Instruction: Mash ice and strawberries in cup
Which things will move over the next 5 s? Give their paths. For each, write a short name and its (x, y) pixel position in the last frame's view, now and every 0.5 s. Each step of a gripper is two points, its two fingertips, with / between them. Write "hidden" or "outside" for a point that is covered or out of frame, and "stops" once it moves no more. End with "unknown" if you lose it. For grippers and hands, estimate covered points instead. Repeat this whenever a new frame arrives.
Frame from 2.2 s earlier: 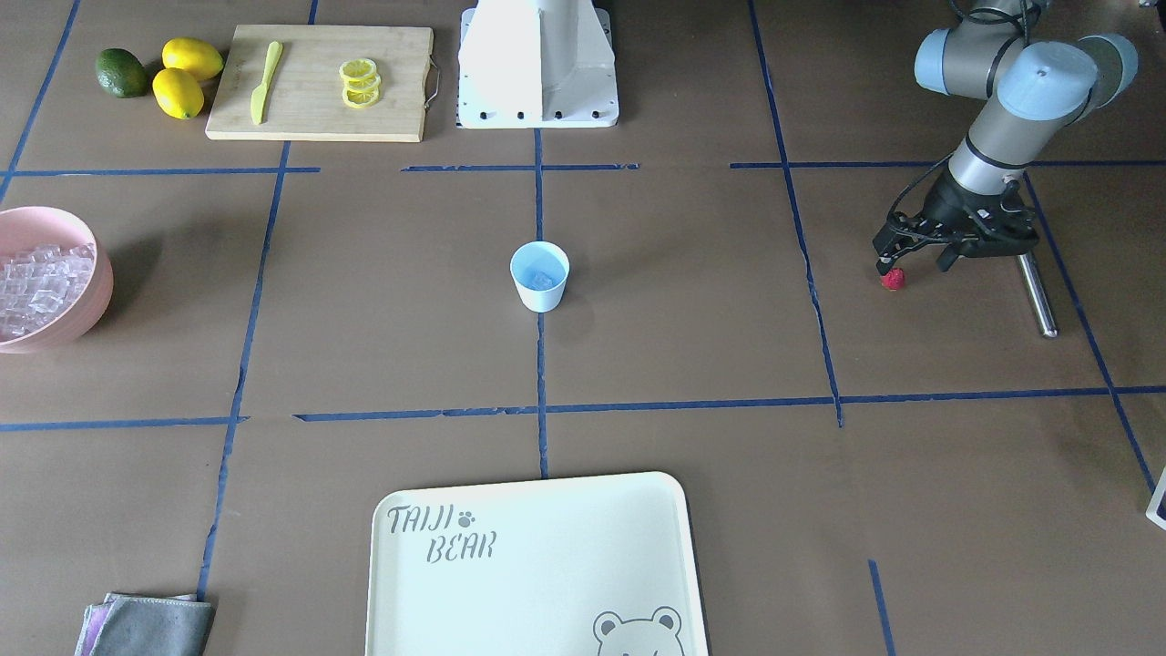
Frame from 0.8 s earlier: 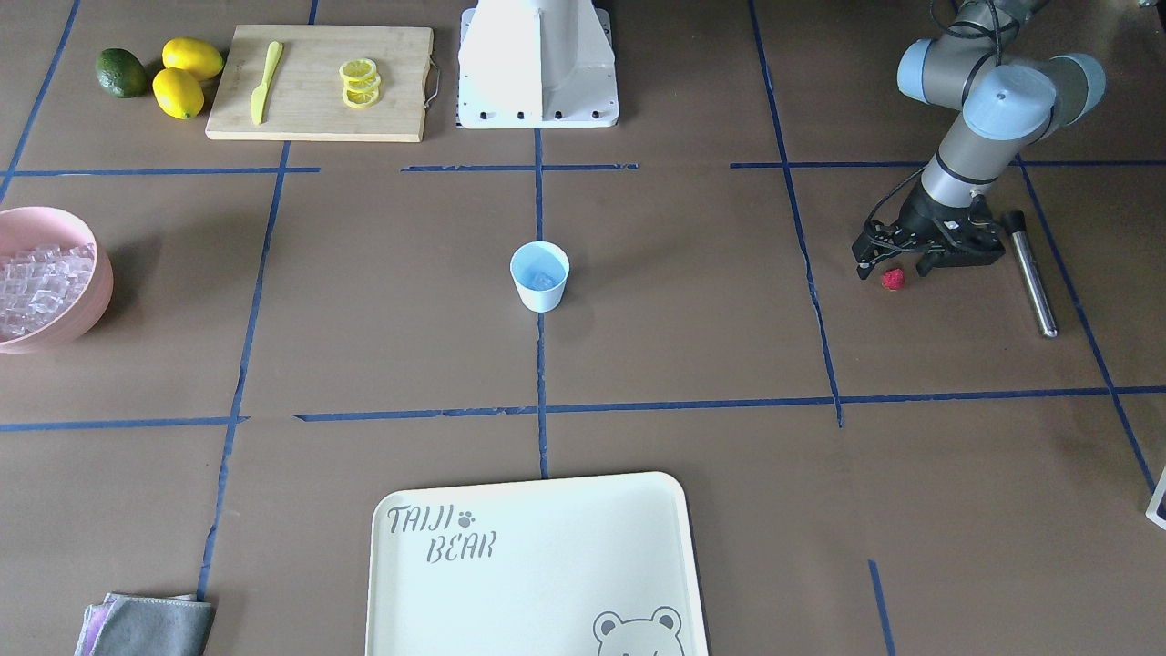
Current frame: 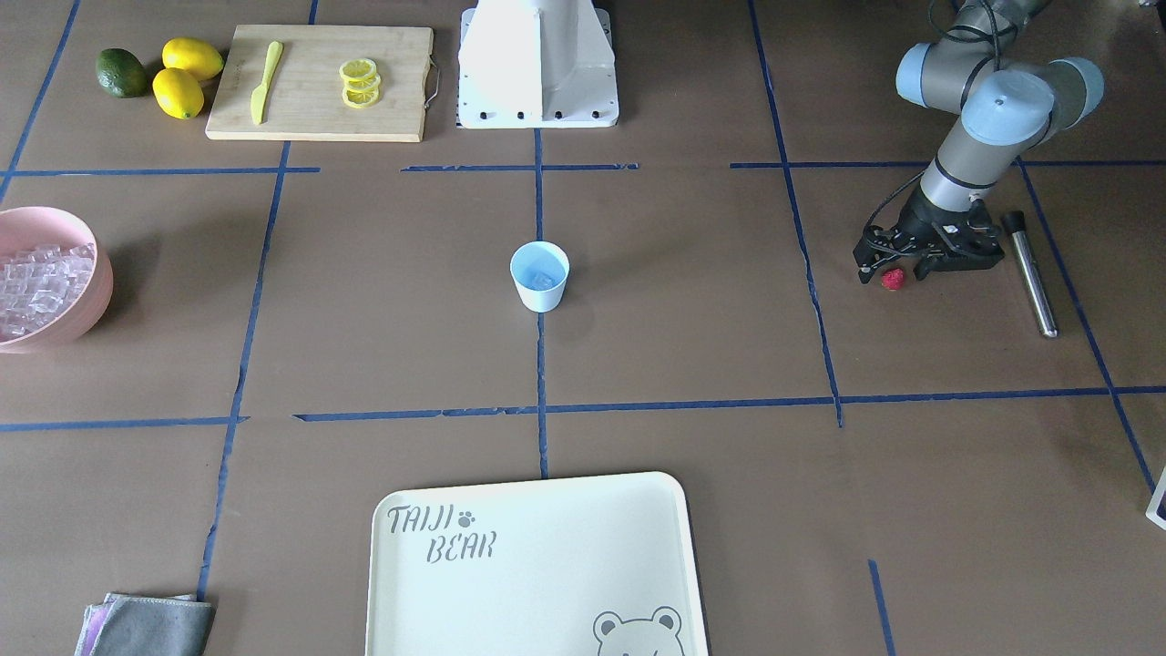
red strawberry: (893, 279) (895, 279) (892, 269) (828, 242) (693, 255) (619, 262) (557, 269) (544, 273) (537, 277) stops
robot's left gripper: (913, 278)/(861, 280) (908, 281)/(872, 283) (896, 276)/(877, 277) (831, 244)/(809, 247) (700, 251)/(678, 256) (590, 277)/(568, 283) (559, 267)/(538, 272) (552, 257)/(531, 262) (556, 253)/(524, 260) (571, 242)/(508, 255) (646, 247)/(581, 256)

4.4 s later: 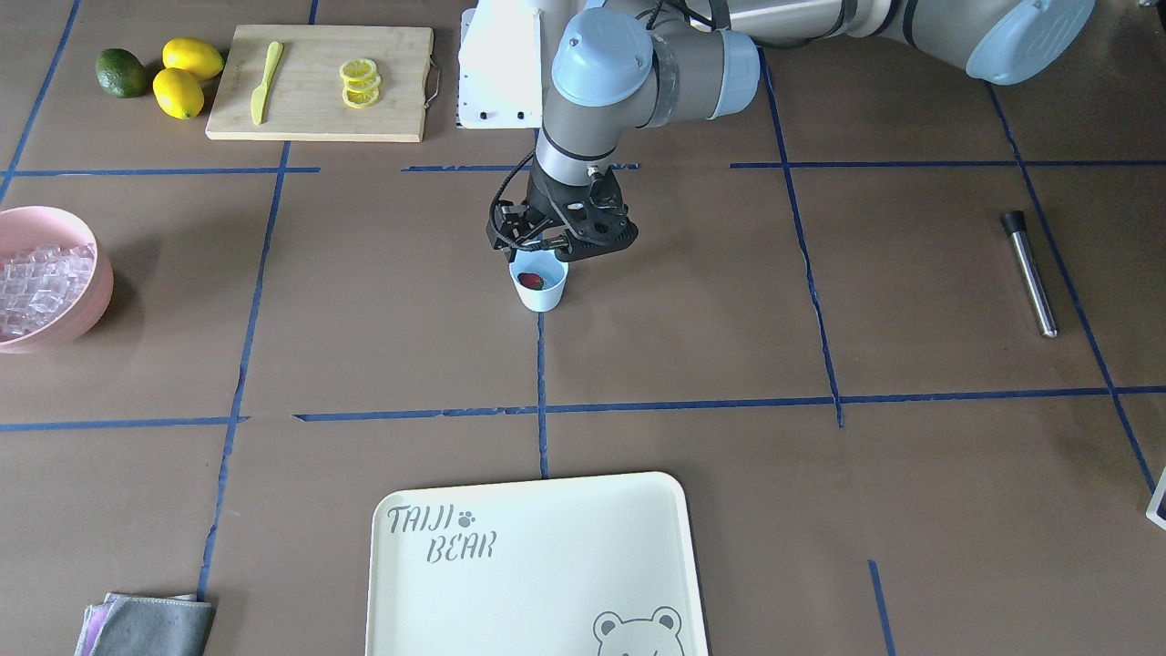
robot's left gripper: (571, 242)/(508, 256) (628, 246)/(563, 255) (796, 263)/(727, 265) (989, 273)/(917, 267) (1054, 266)/(988, 261) (1067, 293)/(1010, 290) (1068, 307)/(1012, 305) stops

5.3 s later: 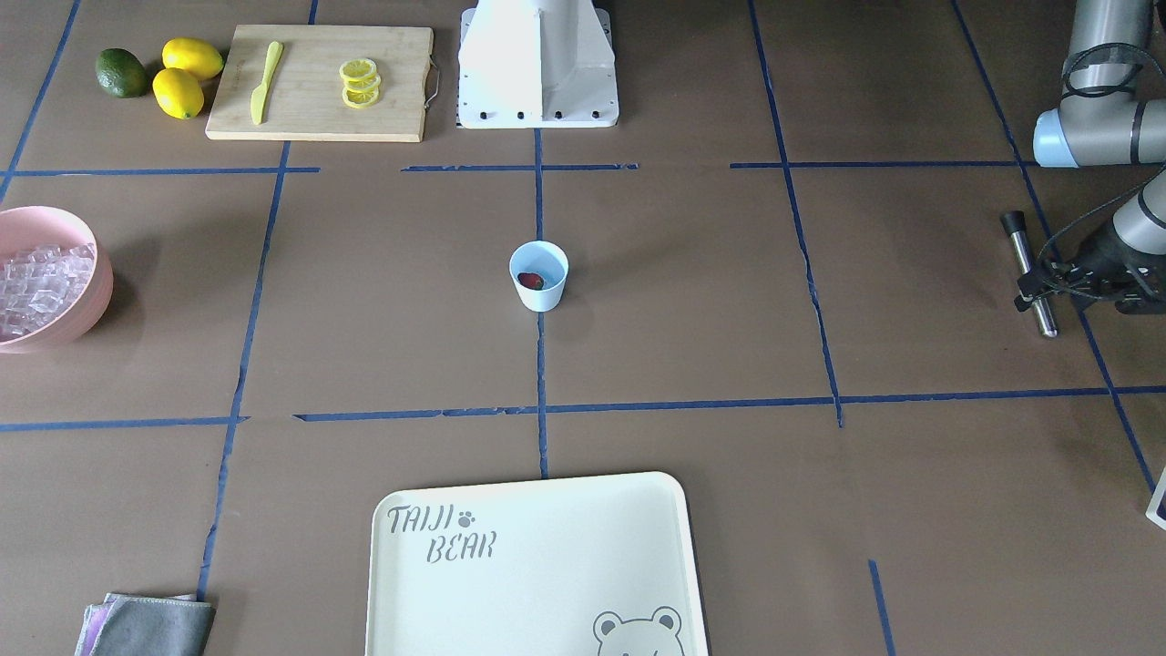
steel muddler with black tip: (1031, 273) (1031, 273) (1031, 273) (1031, 273) (1031, 273) (1022, 263) (1011, 252) (994, 240) (897, 228) (799, 216) (715, 209)
robot's left gripper: (1071, 308)/(1016, 308) (1071, 307)/(1016, 308) (1070, 307)/(1016, 308) (1070, 307)/(1016, 307) (1059, 309)/(1020, 309) (1041, 311)/(1025, 311) (1020, 300)/(1001, 298) (1019, 274)/(993, 268) (928, 248)/(898, 240) (827, 219)/(799, 205) (712, 211)/(688, 194)

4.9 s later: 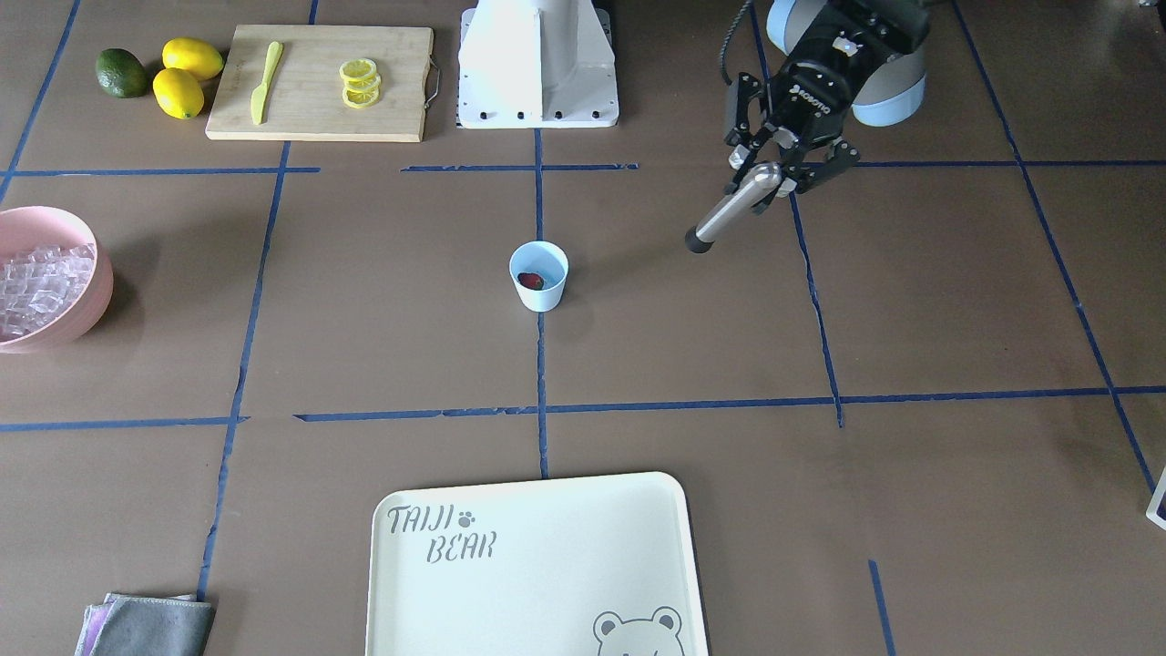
steel muddler with black tip: (731, 208) (675, 213) (632, 213) (596, 209) (560, 206) (544, 211) (543, 225) (541, 238) (544, 247) (543, 244) (561, 236)
robot's left gripper: (752, 208)/(728, 191) (678, 208)/(654, 193) (635, 185)/(611, 173) (583, 163)/(560, 150) (560, 181)/(537, 168) (541, 206)/(519, 193) (541, 216)/(519, 204) (546, 229)/(525, 217) (550, 240)/(529, 229) (550, 239)/(529, 227) (558, 216)/(536, 203)

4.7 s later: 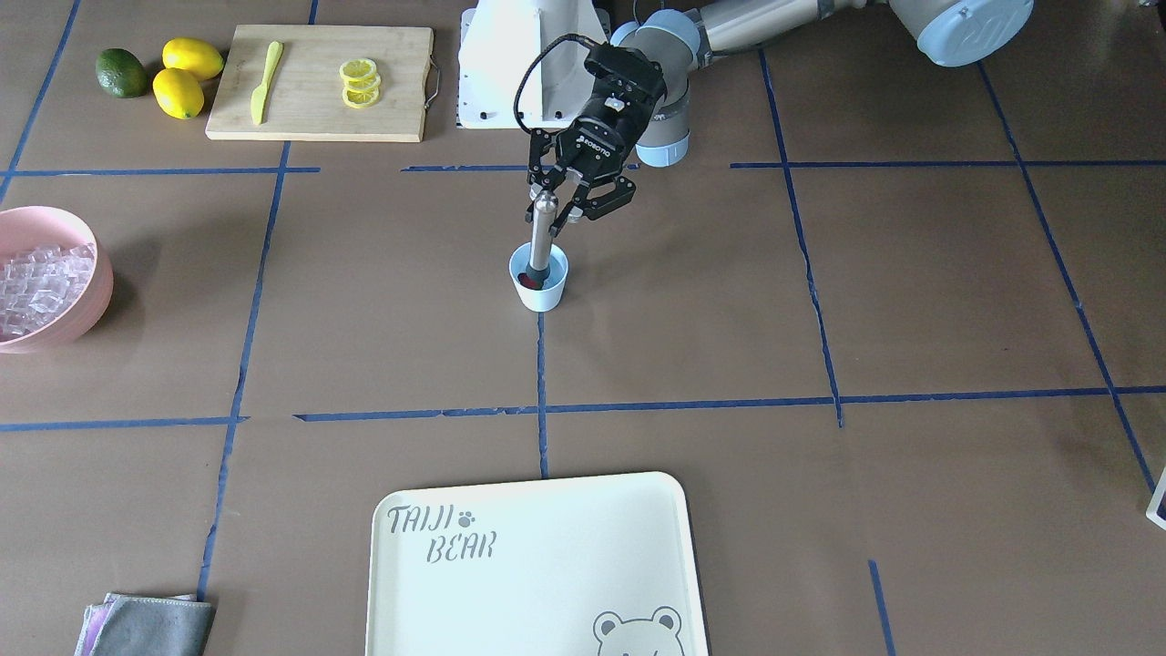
steel muddler with black tip: (541, 241) (576, 233) (612, 226) (702, 238) (808, 257) (904, 267) (968, 261) (1001, 267) (1033, 272) (1043, 277) (1042, 281)
robot's left gripper: (549, 231)/(527, 218) (568, 195)/(545, 181) (617, 205)/(594, 186) (738, 309)/(718, 291) (856, 333)/(841, 324) (924, 308)/(911, 305) (988, 307)/(973, 305) (1029, 318)/(1013, 316) (1052, 314)/(1036, 313) (1062, 313)/(1046, 312) (1067, 315)/(1050, 314)

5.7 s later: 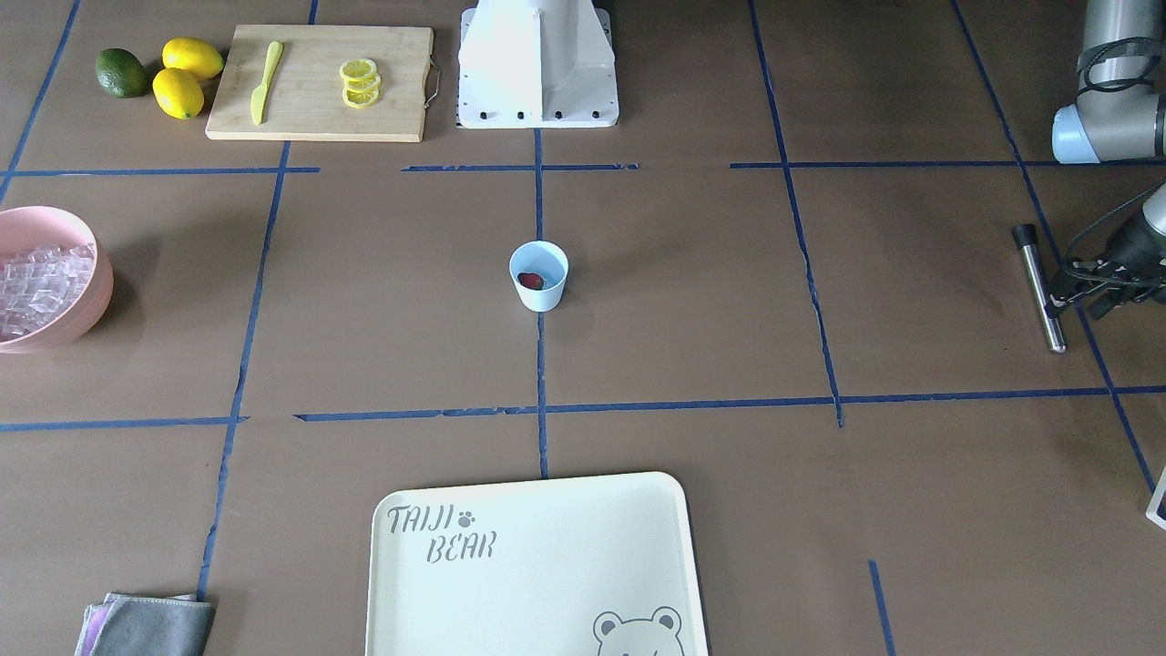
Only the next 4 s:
robot's left gripper: (1084, 317)/(1047, 316) (1097, 315)/(1040, 312) (1118, 310)/(1059, 301) outside/(1124, 275) outside outside stops

